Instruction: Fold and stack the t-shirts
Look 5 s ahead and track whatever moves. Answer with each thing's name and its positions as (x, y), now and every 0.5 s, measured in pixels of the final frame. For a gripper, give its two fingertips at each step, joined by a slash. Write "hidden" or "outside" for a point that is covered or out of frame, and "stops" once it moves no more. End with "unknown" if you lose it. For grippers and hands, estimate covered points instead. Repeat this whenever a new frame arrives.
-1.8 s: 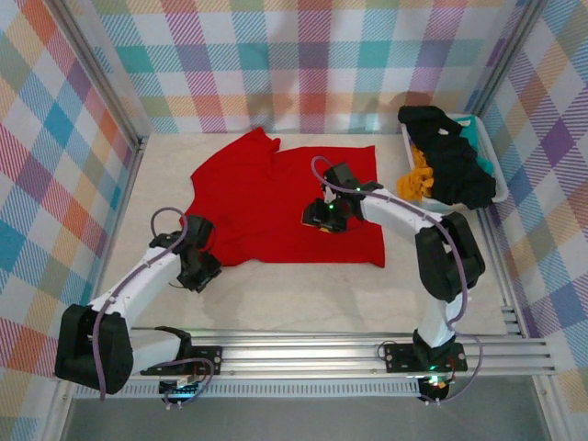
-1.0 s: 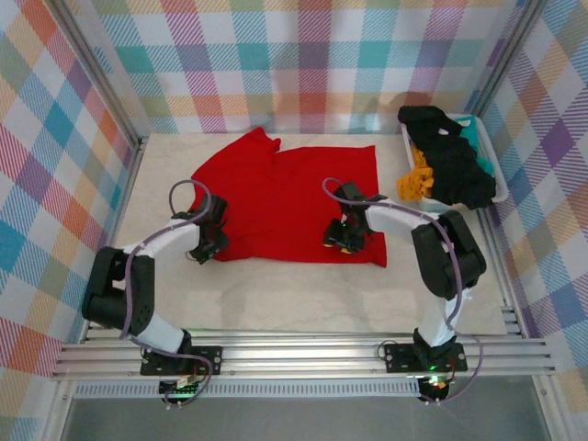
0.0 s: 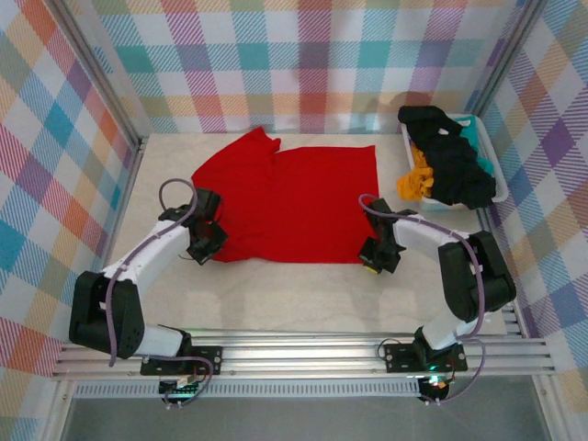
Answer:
robot's left gripper: (215, 250)/(215, 250) (208, 264)/(222, 246) (190, 269)/(203, 255) (194, 255)/(194, 255) (181, 249)/(195, 237) (181, 274)/(193, 259) (189, 263)/(191, 261) (166, 238)/(175, 226) (180, 254)/(187, 243) (182, 254)/(187, 246) (184, 252)/(184, 252)
robot's right gripper: (370, 269)/(370, 269) (378, 259)/(378, 259) (377, 248)/(388, 253) (380, 250)/(380, 250) (389, 232)/(389, 232) (388, 248)/(395, 252) (384, 253)/(384, 253) (400, 242)/(400, 242) (381, 250)/(392, 260) (381, 256)/(391, 268) (383, 262)/(383, 262)

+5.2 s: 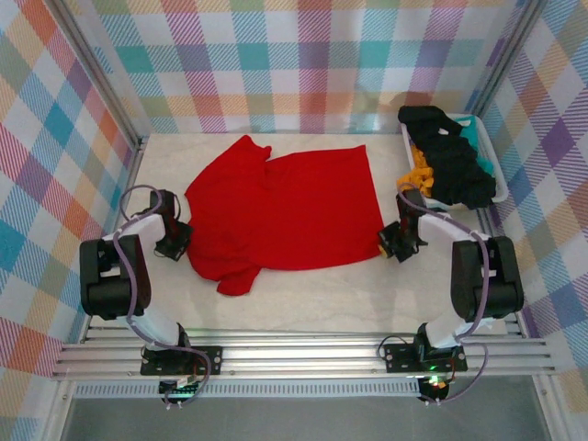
red t-shirt: (277, 211) (276, 170) (268, 179) (274, 126) (270, 167) (274, 211) (279, 221) (286, 235) (286, 235) (282, 232) (283, 225)
robot's left gripper: (185, 247)/(185, 247) (157, 165)/(157, 164) (126, 139)/(126, 139) (150, 103)/(150, 103) (116, 164)/(116, 164) (185, 248)/(185, 248) (176, 258)/(176, 256) (171, 235)/(177, 223) (220, 194)/(226, 187) (202, 195)/(207, 188) (212, 172)/(217, 162)
robot's right gripper: (384, 251)/(384, 251) (409, 158)/(409, 158) (429, 137)/(429, 137) (404, 94)/(404, 94) (428, 144)/(428, 144) (391, 239)/(391, 239) (400, 249)/(400, 249) (389, 227)/(400, 237) (338, 179)/(344, 185) (345, 190)/(349, 195) (358, 192)/(361, 196)

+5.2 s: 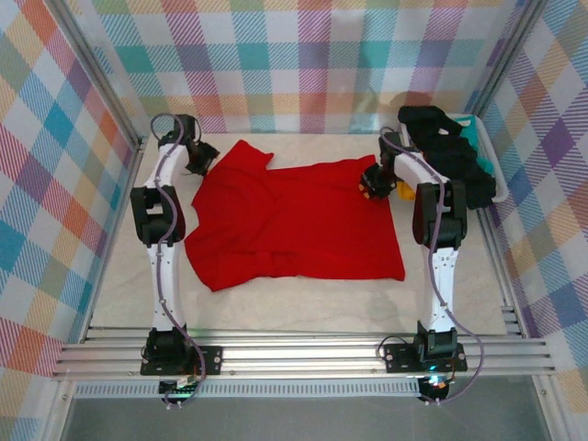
robot's left gripper: (208, 168)/(214, 158) (188, 186)/(195, 180) (192, 218)/(201, 210) (195, 208)/(203, 199) (199, 202)/(199, 202) (183, 201)/(183, 201) (178, 206)/(178, 206) (173, 198)/(179, 189) (203, 260)/(211, 252) (210, 256)/(218, 251) (215, 248)/(215, 248)
robot's right gripper: (364, 190)/(366, 194) (369, 175)/(375, 182) (360, 197)/(367, 204) (359, 196)/(367, 202) (363, 197)/(371, 203) (366, 200)/(373, 206) (363, 200)/(370, 205) (358, 186)/(368, 193) (367, 232)/(380, 240) (363, 235)/(375, 243) (363, 234)/(375, 242)

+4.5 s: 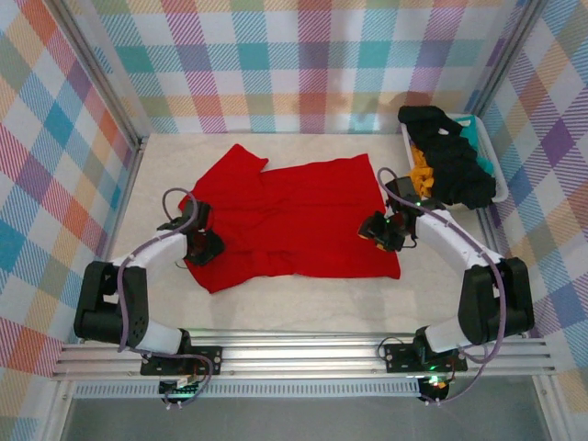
robot's left gripper: (210, 256)/(218, 251) (215, 248)/(216, 248) (232, 262)/(232, 262) (218, 297)/(218, 297) (237, 304)/(237, 304) (244, 308)/(244, 308) (229, 300)/(229, 300) (225, 296)/(225, 296) (206, 259)/(206, 259) (197, 286)/(197, 286) (200, 197)/(201, 197)
robot's right gripper: (363, 235)/(375, 243) (363, 234)/(375, 242) (364, 233)/(376, 241) (369, 241)/(383, 251) (391, 272)/(402, 288) (390, 272)/(395, 283) (398, 275)/(402, 286) (395, 282)/(396, 283) (402, 232)/(402, 232) (408, 276)/(408, 276) (405, 220)/(405, 220)

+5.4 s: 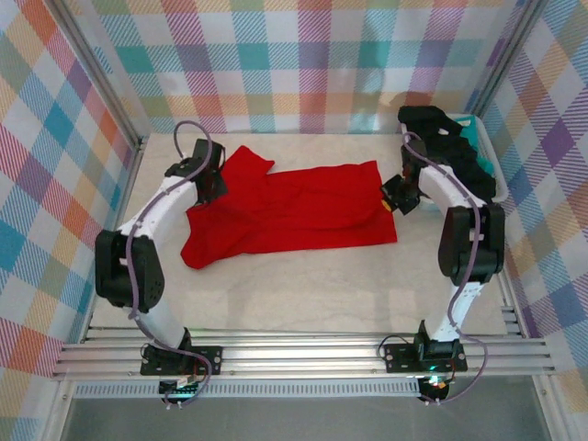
red t-shirt: (283, 209) (283, 209) (283, 209) (284, 208) (283, 208) (283, 208) (284, 216) (285, 230) stops
robot's left gripper: (206, 192)/(207, 192) (192, 245)/(209, 232) (200, 254)/(213, 238) (205, 239)/(205, 239) (189, 228)/(196, 225) (191, 251)/(205, 238) (194, 247)/(194, 247) (188, 274)/(191, 270) (194, 231)/(206, 219) (200, 224)/(211, 216) (202, 228)/(210, 222)
robot's right gripper: (387, 205)/(387, 205) (387, 218)/(401, 232) (379, 240)/(392, 254) (383, 241)/(392, 250) (386, 239)/(393, 246) (384, 233)/(394, 243) (386, 235)/(386, 235) (394, 266)/(394, 266) (376, 228)/(387, 238) (361, 251)/(372, 258) (360, 250)/(371, 257)

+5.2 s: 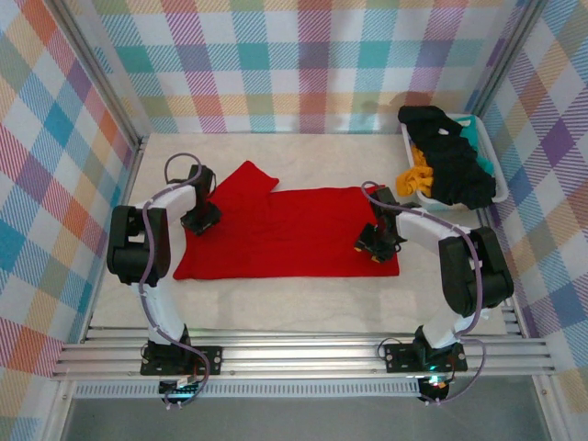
robot's left gripper: (202, 232)/(210, 226) (206, 225)/(207, 224) (204, 223)/(204, 223) (204, 223)/(206, 221) (204, 223)/(208, 221) (204, 222)/(208, 220) (207, 221)/(207, 221) (205, 203)/(205, 203) (202, 207)/(209, 203) (234, 199)/(243, 197) (235, 226)/(243, 225)
robot's right gripper: (360, 250)/(371, 257) (360, 250)/(371, 257) (360, 250)/(372, 258) (360, 250)/(372, 258) (360, 250)/(372, 258) (360, 250)/(372, 258) (360, 251)/(372, 258) (361, 251)/(372, 258) (361, 251)/(372, 258) (357, 244)/(369, 250) (332, 230)/(345, 235)

